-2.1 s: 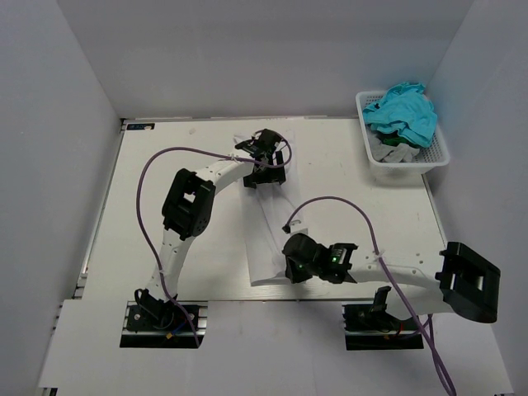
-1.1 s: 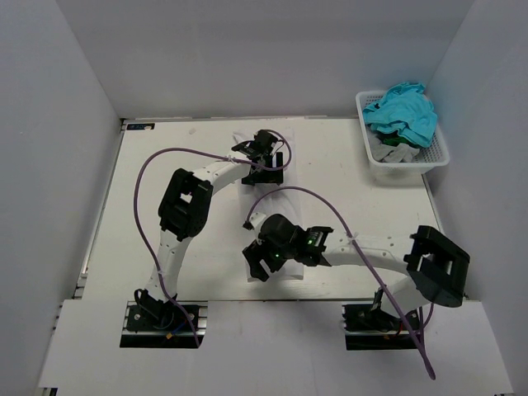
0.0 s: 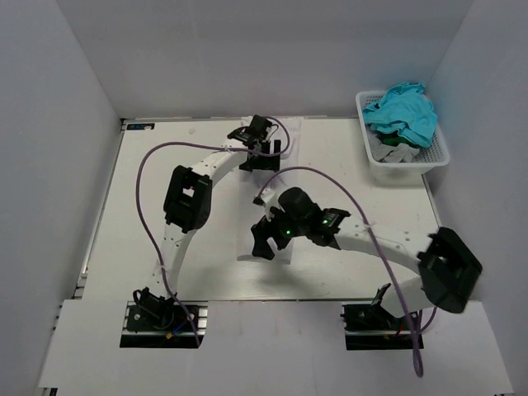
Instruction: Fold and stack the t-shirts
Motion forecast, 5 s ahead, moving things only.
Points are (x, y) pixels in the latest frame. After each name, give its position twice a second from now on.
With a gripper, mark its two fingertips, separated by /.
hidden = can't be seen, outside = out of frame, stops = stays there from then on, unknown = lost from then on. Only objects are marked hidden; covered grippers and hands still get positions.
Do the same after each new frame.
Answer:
white t-shirt: (269, 189) (269, 189) (269, 189) (269, 189) (270, 173) (268, 166) (268, 162) (270, 155) stops
robot's left gripper: (254, 170)/(276, 171) (219, 220)/(244, 215) (227, 257)/(248, 256) (242, 259)/(242, 259) (245, 219)/(245, 219) (243, 167)/(243, 167) (247, 156)/(247, 156) (231, 149)/(253, 145) (228, 171)/(251, 166) (220, 185)/(242, 179) (211, 196)/(234, 188)
robot's right gripper: (252, 252)/(266, 235) (282, 249)/(307, 246) (286, 259)/(305, 257) (288, 260)/(288, 260) (285, 225)/(285, 225) (290, 175)/(290, 175) (291, 162)/(291, 162) (287, 158)/(308, 160) (270, 162)/(290, 162) (257, 165)/(276, 165) (259, 133)/(279, 134)

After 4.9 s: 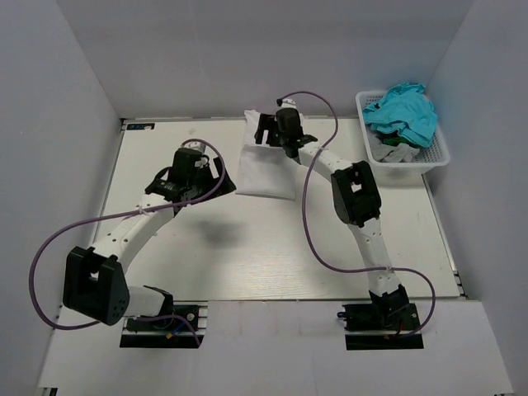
white t-shirt: (270, 155) (270, 155) (270, 155) (270, 155) (269, 164) (270, 196) (268, 209) (268, 200) (270, 188) (268, 179) (268, 179)
robot's left gripper: (212, 195)/(235, 187) (214, 196)/(237, 188) (225, 198)/(239, 194) (243, 191)/(243, 191) (240, 201)/(240, 201) (240, 212)/(240, 212) (235, 198)/(235, 198) (237, 163)/(237, 163) (252, 149)/(252, 149) (232, 153)/(255, 144) (254, 148)/(276, 141)
robot's right gripper: (257, 135)/(277, 136) (280, 140)/(302, 142) (289, 197)/(311, 199) (287, 194)/(290, 195) (292, 202)/(292, 202) (298, 225)/(298, 225) (297, 221)/(297, 221) (297, 193)/(297, 193) (302, 176)/(304, 178) (300, 154)/(316, 162) (286, 143)/(299, 150)

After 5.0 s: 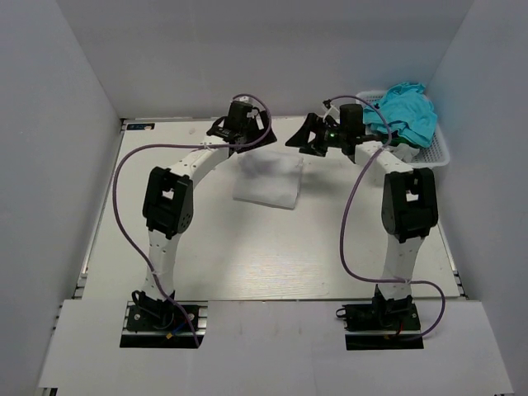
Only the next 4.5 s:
white t-shirt: (268, 179) (266, 177) (263, 175) (263, 175) (251, 175) (200, 160) (168, 145) (147, 142) (142, 141) (142, 141)
robot's left gripper: (253, 146)/(275, 139) (241, 164)/(262, 155) (232, 159)/(254, 151) (222, 170)/(245, 167) (230, 171)/(230, 171) (173, 152)/(173, 152) (144, 138)/(144, 138) (109, 134)/(131, 135) (129, 108)/(154, 104) (206, 185)/(232, 182)
robot's right gripper: (287, 143)/(299, 150) (283, 149)/(294, 159) (284, 139)/(299, 147) (303, 165)/(322, 171) (324, 180)/(347, 186) (326, 184)/(350, 190) (324, 183)/(348, 188) (319, 185)/(342, 190) (319, 175)/(342, 180) (326, 191)/(348, 197)

